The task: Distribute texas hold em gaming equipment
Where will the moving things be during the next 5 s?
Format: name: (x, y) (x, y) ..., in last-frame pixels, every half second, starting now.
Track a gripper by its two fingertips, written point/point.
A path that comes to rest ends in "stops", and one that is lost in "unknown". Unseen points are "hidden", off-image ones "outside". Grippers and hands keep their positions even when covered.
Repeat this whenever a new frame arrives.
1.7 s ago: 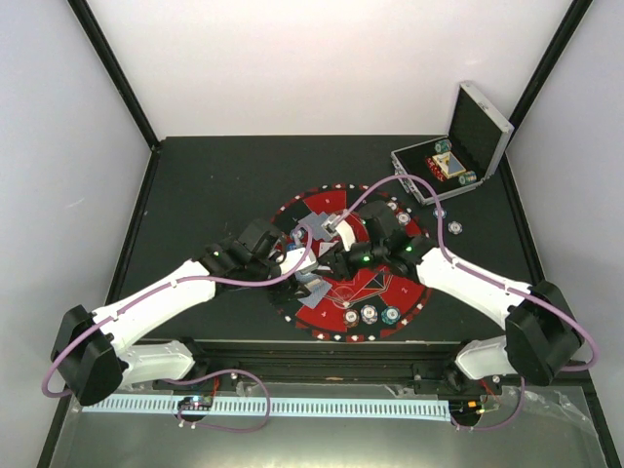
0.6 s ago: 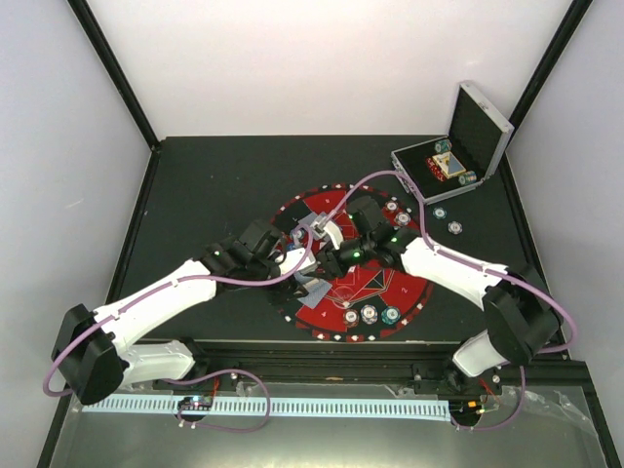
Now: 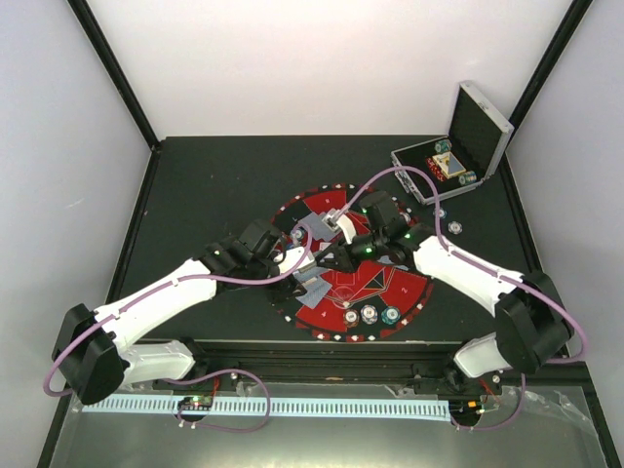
blue-backed playing card: (306, 261) (324, 256) (352, 254) (350, 260) stops
robot's right gripper: (316, 262)/(318, 259) (327, 257)/(327, 257) (359, 253)/(359, 253) (356, 260)/(356, 260) (353, 260)/(353, 260) (358, 258)/(358, 258) (355, 253)/(358, 251) (355, 257)/(364, 252) (354, 244)/(370, 236) (321, 275)/(331, 268) (308, 273)/(315, 265)

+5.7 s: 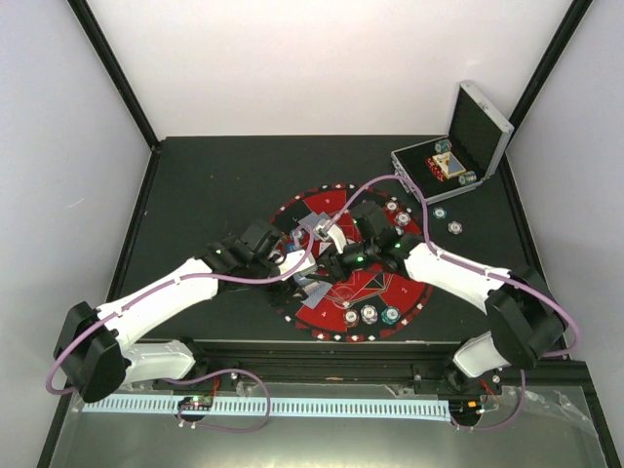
blue-backed playing card: (304, 267) (305, 268) (310, 270) (323, 269) (338, 266) (349, 264) (351, 265) stops
deck of blue-backed cards: (302, 266) (302, 266) (302, 266) (302, 266) (302, 266) (302, 266) (302, 266) (302, 266) (302, 266) (308, 274) (311, 279)
robot's right gripper: (306, 274)/(311, 267) (311, 271)/(313, 269) (317, 269)/(317, 269) (337, 260)/(337, 260) (357, 259)/(357, 259) (357, 262)/(357, 262) (360, 263)/(361, 263) (360, 264)/(367, 263) (364, 263)/(380, 261) (340, 273)/(350, 272) (322, 285)/(327, 287)

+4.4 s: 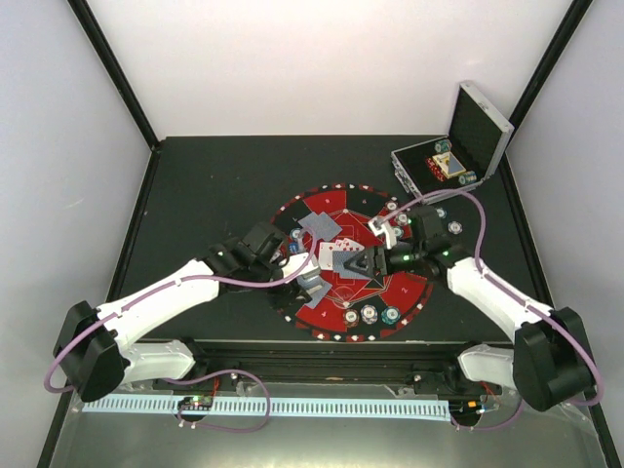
deck of blue-backed cards: (307, 273) (311, 279) (312, 279) (313, 281) (317, 281) (373, 246) (444, 254) (466, 258) (466, 261) (463, 263) (460, 263)
robot's left gripper: (306, 287)/(310, 299) (309, 292)/(313, 304) (310, 293)/(313, 306) (310, 295)/(313, 308) (307, 284)/(315, 319) (268, 228)/(293, 265) (246, 216)/(278, 245) stops
robot's right gripper: (344, 266)/(355, 264) (324, 283)/(329, 285) (313, 289)/(317, 291) (312, 291)/(314, 293) (312, 289)/(312, 289) (374, 246)/(374, 246) (458, 256)/(458, 257) (466, 258)/(466, 259) (466, 263)/(466, 265) (463, 267)/(465, 276) (469, 262)/(473, 284)

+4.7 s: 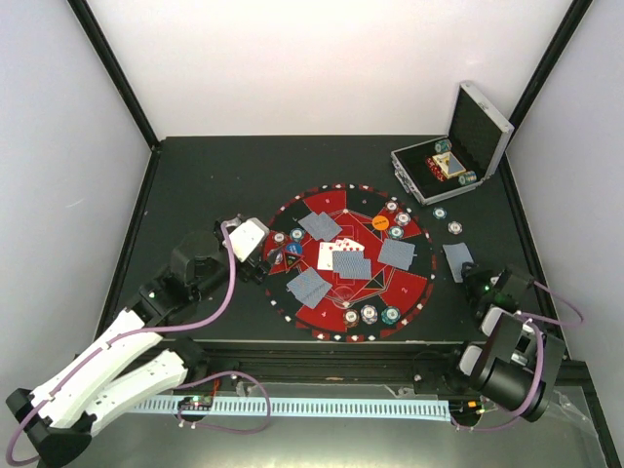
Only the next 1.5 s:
robot's left gripper: (249, 217)/(280, 247) (248, 217)/(280, 247) (246, 216)/(280, 237) (194, 209)/(227, 204)
robot's right gripper: (465, 263)/(467, 277) (473, 265)/(478, 292) (484, 229)/(504, 255) (462, 193)/(495, 201)

